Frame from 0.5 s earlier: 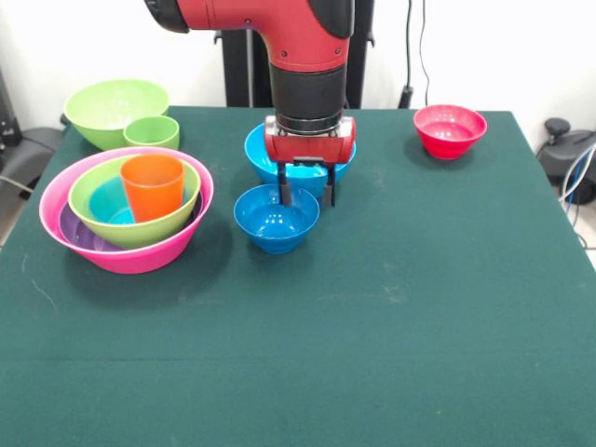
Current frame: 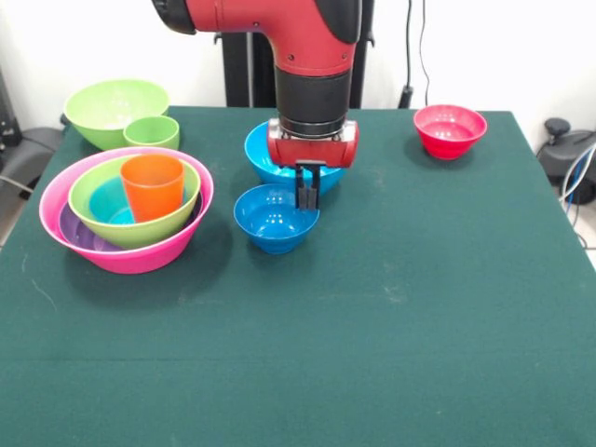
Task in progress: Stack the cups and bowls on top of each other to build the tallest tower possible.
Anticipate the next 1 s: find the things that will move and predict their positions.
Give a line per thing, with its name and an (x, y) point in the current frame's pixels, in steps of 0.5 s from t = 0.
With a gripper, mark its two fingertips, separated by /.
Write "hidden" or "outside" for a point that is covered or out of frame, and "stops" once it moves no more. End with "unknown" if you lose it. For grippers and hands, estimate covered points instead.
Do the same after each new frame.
gripper: (310, 207)/(310, 207) (308, 213)/(308, 213) (307, 211)/(283, 209)

